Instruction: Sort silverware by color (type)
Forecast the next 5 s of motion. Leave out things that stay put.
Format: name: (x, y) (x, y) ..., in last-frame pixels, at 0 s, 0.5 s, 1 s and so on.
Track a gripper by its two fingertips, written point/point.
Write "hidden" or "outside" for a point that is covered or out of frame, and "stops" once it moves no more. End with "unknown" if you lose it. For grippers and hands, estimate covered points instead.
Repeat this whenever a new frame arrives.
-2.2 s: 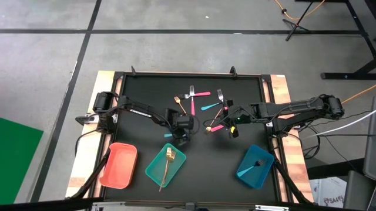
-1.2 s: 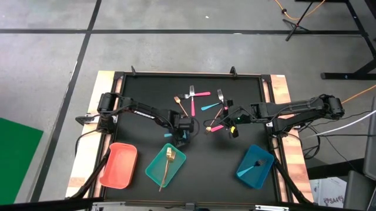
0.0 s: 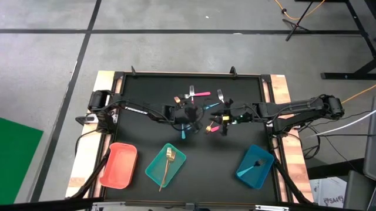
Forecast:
blue-handled fork: (197, 123) (207, 117) (209, 116) (210, 115) (211, 115) (212, 114) (224, 129) (240, 157) (252, 165) (260, 169) (261, 171)
left gripper: (199, 122)/(197, 120) (206, 119)/(205, 117) (208, 118)/(207, 116) (208, 118)/(208, 116) (208, 121)/(209, 114) (207, 124)/(210, 111) (205, 127)/(209, 112) stops
right gripper: (211, 121)/(211, 113) (211, 122)/(210, 110) (212, 120)/(210, 110) (212, 117)/(211, 112) (212, 115)/(211, 112) (213, 113)/(212, 111) (224, 125)/(223, 122) (238, 150)/(238, 148) (250, 159)/(249, 157) (257, 162)/(256, 160) (259, 165)/(258, 162)

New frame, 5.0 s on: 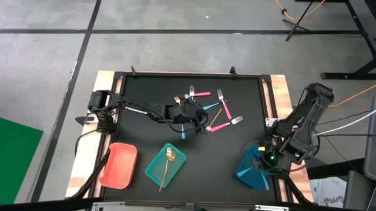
left gripper: (203, 128)/(207, 114) (203, 128)/(207, 114) (203, 128)/(207, 114) (203, 128)/(207, 114) (203, 128)/(207, 114) (203, 128)/(207, 113) (201, 125)/(206, 112) (194, 120)/(202, 112) (185, 114)/(195, 109) (181, 118)/(191, 113) (179, 122)/(190, 121)
right gripper: (259, 165)/(258, 162) (259, 170)/(258, 167) (259, 170)/(258, 167) (259, 169)/(258, 166) (260, 168)/(257, 165) (260, 168)/(252, 162) (257, 162)/(248, 154) (246, 146)/(241, 136) (236, 133)/(234, 122) (234, 131)/(232, 120) (231, 132)/(229, 122)

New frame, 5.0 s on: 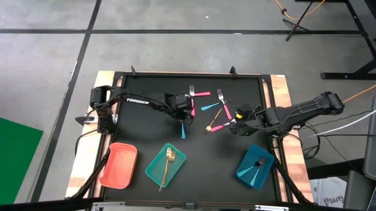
blue-handled fork: (182, 124) (182, 124) (182, 123) (180, 123) (180, 123) (187, 120) (203, 117) (214, 115) (219, 113) stops
left gripper: (179, 122)/(190, 121) (179, 124)/(189, 125) (179, 121)/(186, 124) (180, 121)/(182, 123) (180, 121)/(182, 123) (186, 119)/(189, 120) (202, 115)/(204, 116) (213, 112)/(215, 114) (218, 111)/(219, 113) stops
right gripper: (231, 132)/(229, 122) (231, 132)/(228, 122) (231, 132)/(228, 122) (231, 132)/(228, 122) (231, 132)/(228, 122) (231, 132)/(228, 122) (231, 131)/(229, 121) (227, 128)/(226, 117) (222, 125)/(222, 114) (220, 124)/(221, 113) (220, 123)/(221, 115)

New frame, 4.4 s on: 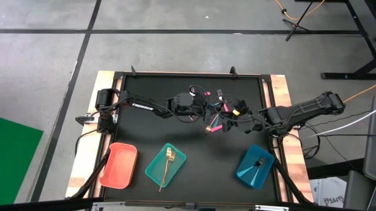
blue-handled fork: (220, 113) (220, 114) (220, 114) (220, 115) (220, 115) (223, 115) (227, 114) (234, 119) (243, 145) (251, 167) (258, 170)
left gripper: (219, 111)/(220, 113) (218, 111)/(219, 113) (218, 112)/(219, 113) (217, 112)/(219, 114) (215, 114)/(217, 109) (211, 120)/(216, 108) (211, 122)/(217, 109) stops
right gripper: (220, 124)/(222, 113) (220, 123)/(221, 115) (219, 122)/(220, 116) (219, 120)/(219, 118) (219, 120)/(220, 118) (222, 120)/(222, 118) (226, 120)/(227, 117) (234, 123)/(234, 121) (243, 145)/(243, 143) (252, 167)/(250, 165) (258, 170)/(257, 168)

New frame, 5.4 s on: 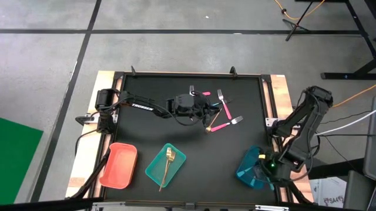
blue-handled fork: (264, 173) (260, 172) (258, 172) stops
left gripper: (209, 123)/(219, 110) (209, 123)/(219, 110) (209, 123)/(219, 110) (209, 123)/(219, 110) (209, 123)/(219, 110) (209, 123)/(219, 110) (209, 123)/(219, 110) (209, 124)/(219, 111) (207, 125)/(218, 113) (200, 123)/(210, 113) (193, 125)/(203, 116)
right gripper: (264, 173)/(263, 171) (260, 172)/(259, 170) (258, 172)/(257, 170) (257, 171)/(255, 169) (258, 172)/(253, 167) (258, 172)/(251, 165) (255, 165)/(248, 156) (250, 156)/(244, 147) (240, 146)/(237, 135) (235, 131)/(233, 120) (231, 129)/(229, 118)

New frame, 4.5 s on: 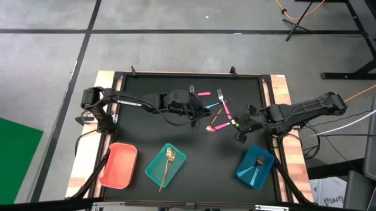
pink-handled fork: (227, 124) (227, 124) (227, 124) (227, 124) (227, 124) (227, 124) (227, 124) (226, 124) (224, 123) (219, 121) (211, 118)
left gripper: (200, 123)/(210, 113) (193, 125)/(203, 116) (187, 127)/(196, 119) (182, 132)/(191, 124) (180, 139)/(190, 131) (180, 141)/(189, 133) (180, 141)/(189, 133) (180, 141)/(189, 133) (174, 139)/(184, 131) (165, 135)/(175, 127) (151, 125)/(163, 118)
right gripper: (235, 131)/(233, 120) (231, 129)/(229, 118) (226, 127)/(225, 117) (223, 127)/(221, 117) (223, 128)/(221, 118) (224, 128)/(222, 119) (224, 128)/(222, 121) (224, 126)/(223, 123) (222, 125)/(221, 122) (218, 122)/(218, 120) (211, 119)/(210, 117)

